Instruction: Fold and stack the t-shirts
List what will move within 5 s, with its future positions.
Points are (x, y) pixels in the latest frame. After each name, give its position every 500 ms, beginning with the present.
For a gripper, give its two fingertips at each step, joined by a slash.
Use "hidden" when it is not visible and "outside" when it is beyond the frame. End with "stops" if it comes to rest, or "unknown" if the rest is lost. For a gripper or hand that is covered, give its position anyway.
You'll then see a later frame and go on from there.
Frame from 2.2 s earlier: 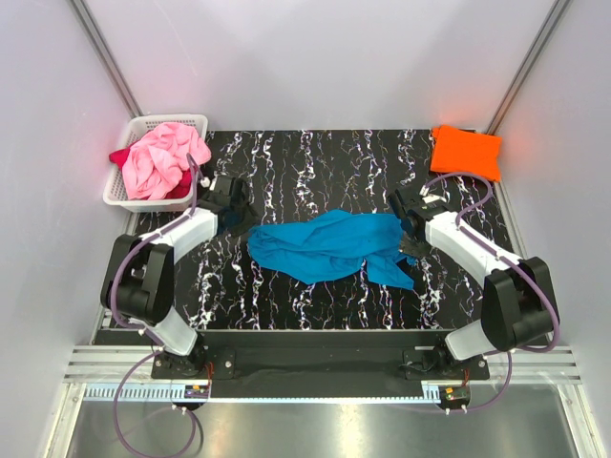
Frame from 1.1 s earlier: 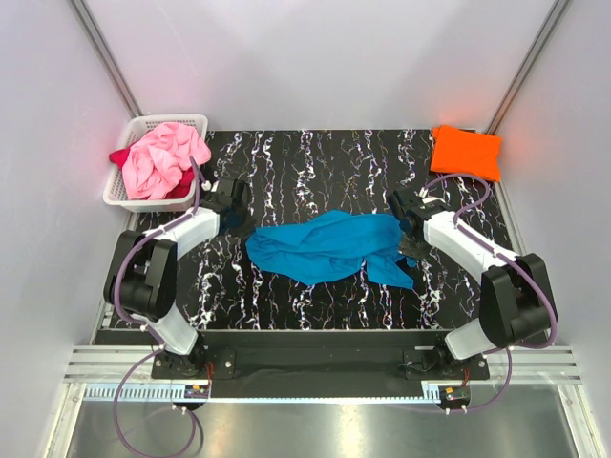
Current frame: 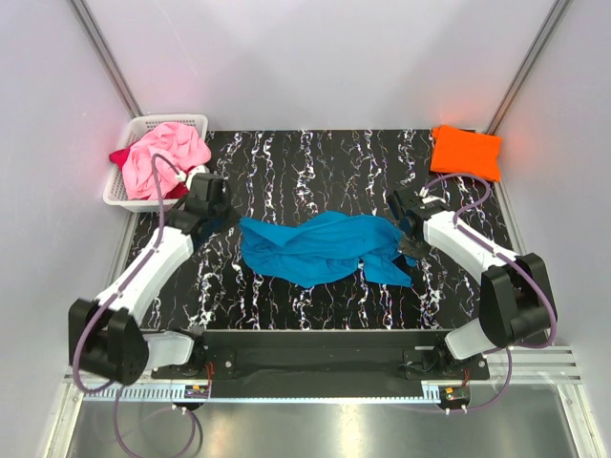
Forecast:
blue t-shirt: (326, 248) (318, 251) (318, 251) (310, 254) (306, 255) (306, 255) (306, 255) (306, 255) (306, 254) stops
robot's left gripper: (237, 218)/(237, 218) (219, 228)/(219, 228) (215, 232)/(215, 232) (195, 233)/(195, 233) (194, 234)/(194, 234) (199, 233)/(199, 233) (201, 232)/(201, 232) (202, 231)/(202, 231) (202, 230)/(202, 230) (200, 227)/(200, 227) (197, 225)/(197, 225)
robot's right gripper: (415, 258)/(415, 258) (419, 264)/(419, 264) (425, 251)/(429, 252) (426, 248)/(430, 249) (410, 286)/(415, 288) (398, 298)/(406, 301) (398, 288)/(406, 291) (401, 291)/(410, 294) (396, 286)/(405, 289) (388, 281)/(397, 285) (386, 280)/(386, 280)

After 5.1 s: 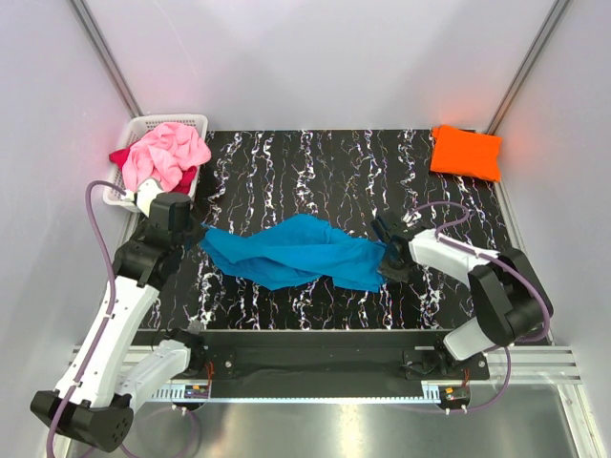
blue t-shirt: (301, 254) (304, 253) (311, 240) (313, 221) (326, 219) (309, 192) (316, 221) (320, 239) (313, 206) (311, 214) (318, 249)
robot's left gripper: (197, 225)/(197, 225) (186, 203)/(186, 203) (156, 160)/(156, 160) (144, 116)/(144, 116) (182, 116)/(182, 116) (154, 129)/(154, 129) (103, 167)/(103, 167) (172, 129)/(172, 129) (140, 127)/(140, 127) (80, 154)/(80, 154) (206, 150)/(206, 150)
robot's right gripper: (388, 280)/(388, 280) (423, 231)/(423, 231) (453, 191)/(453, 191) (490, 155)/(490, 155) (461, 142)/(461, 142) (480, 155)/(480, 155) (518, 178)/(518, 178) (466, 150)/(466, 150) (487, 144)/(487, 144) (522, 167)/(522, 167) (437, 176)/(437, 176)

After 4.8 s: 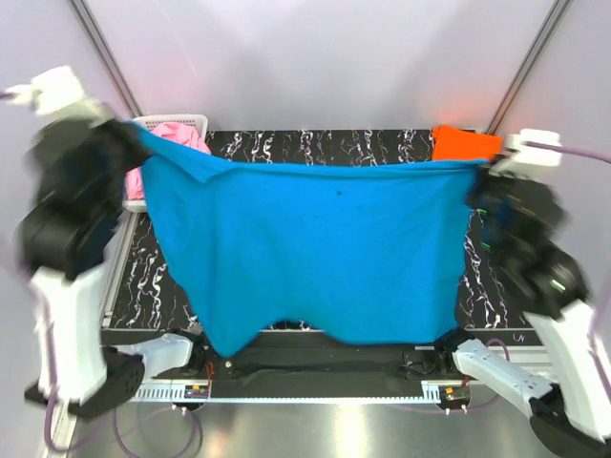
blue t-shirt: (311, 244) (326, 254) (330, 223) (330, 223) (330, 223) (330, 223) (330, 219) (322, 203) (319, 194) (322, 198) (323, 198)
robot's left gripper: (137, 125)/(137, 125) (223, 160)/(223, 160) (215, 161)/(241, 152) (228, 160)/(257, 149) (266, 251)/(296, 247) (257, 263)/(288, 258) (257, 258)/(285, 249) (246, 239)/(273, 228) (245, 221)/(271, 211) (231, 240)/(259, 230) (237, 238)/(267, 228)
robot's right gripper: (479, 162)/(479, 162) (426, 180)/(426, 180) (403, 147)/(424, 150) (392, 181)/(412, 185) (380, 226)/(401, 230) (378, 239)/(398, 242) (376, 240)/(396, 243) (366, 219)/(384, 221) (363, 211)/(381, 212) (378, 237)/(397, 240) (380, 237)/(400, 240)

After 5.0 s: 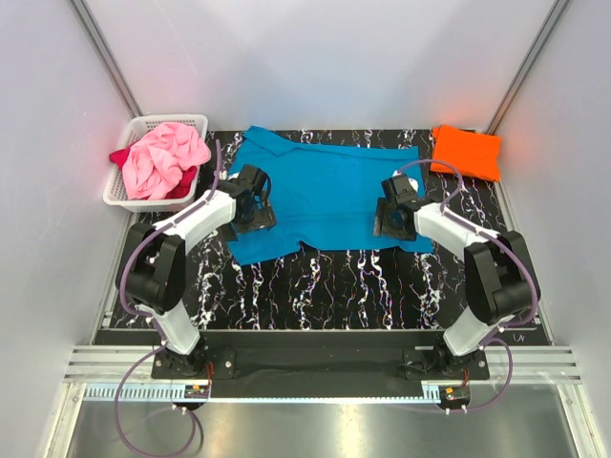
blue t-shirt: (323, 198) (323, 200) (321, 208) (319, 216) (320, 222) (321, 223) (321, 223) (320, 224) (318, 226) (318, 231) (319, 239)
robot's left gripper: (238, 238)/(267, 228) (241, 250)/(269, 241) (238, 258)/(266, 249) (221, 277)/(252, 269) (218, 285)/(250, 277) (221, 252)/(254, 241) (229, 244)/(258, 234) (235, 241)/(263, 232) (232, 252)/(259, 242) (234, 264)/(263, 253) (228, 273)/(257, 263)
robot's right gripper: (379, 235)/(399, 238) (375, 238)/(394, 240) (374, 249)/(392, 253) (373, 266)/(389, 270) (379, 282)/(394, 287) (378, 248)/(399, 254) (365, 243)/(391, 247) (358, 247)/(383, 250) (356, 248)/(380, 251) (358, 250)/(380, 253) (366, 261)/(388, 265)

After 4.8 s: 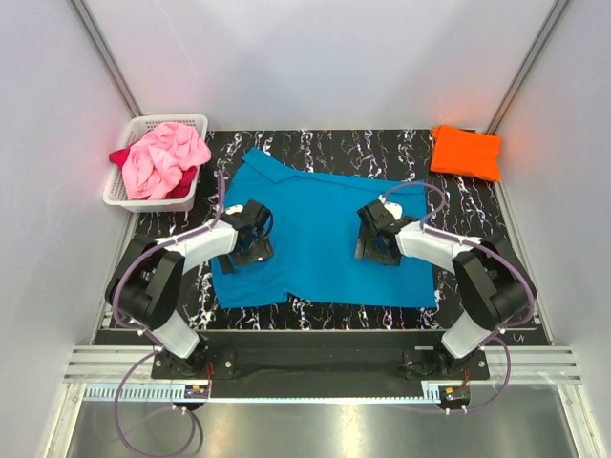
robot's left gripper: (234, 270)/(262, 259) (227, 232)/(257, 217) (233, 191)/(245, 183) (239, 171)/(253, 160) (236, 162)/(248, 149) (240, 164)/(248, 152) (241, 162)/(246, 156) (242, 162)/(244, 159) (243, 160)/(243, 160) (244, 156)/(244, 156) (241, 148)/(241, 148)
robot's right gripper: (362, 258)/(384, 262) (368, 232)/(392, 237) (369, 219)/(393, 224) (365, 223)/(388, 227) (362, 216)/(385, 221) (363, 216)/(385, 221) (363, 216)/(385, 221) (364, 216)/(385, 221) (364, 216)/(386, 221) (367, 217)/(388, 223) (391, 208)/(413, 218)

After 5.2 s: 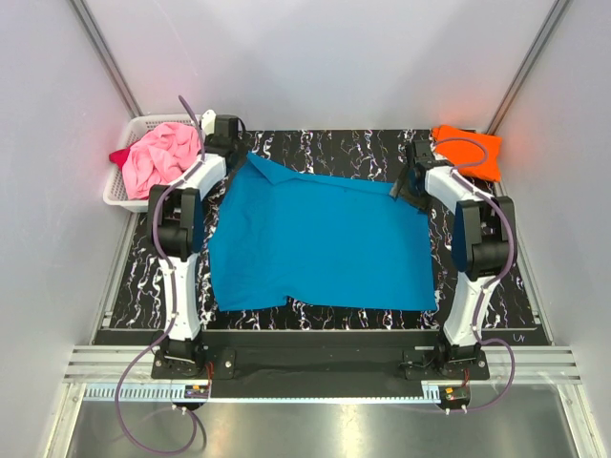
robot's left gripper: (240, 150)/(240, 150) (241, 151)/(241, 151) (242, 153)/(242, 153) (243, 153)/(243, 153) (243, 154)/(243, 154) (242, 152)/(242, 152) (243, 152)/(243, 152) (239, 155)/(239, 155) (232, 165)/(232, 165) (223, 189)/(223, 189) (222, 198)/(222, 198)
robot's right gripper: (398, 201)/(419, 211) (410, 187)/(427, 197) (413, 191)/(425, 198) (415, 190)/(425, 196) (421, 192)/(424, 194) (421, 189)/(429, 194) (426, 187)/(426, 187) (428, 193)/(428, 193) (434, 197)/(434, 197) (434, 215)/(434, 215) (435, 220)/(435, 220)

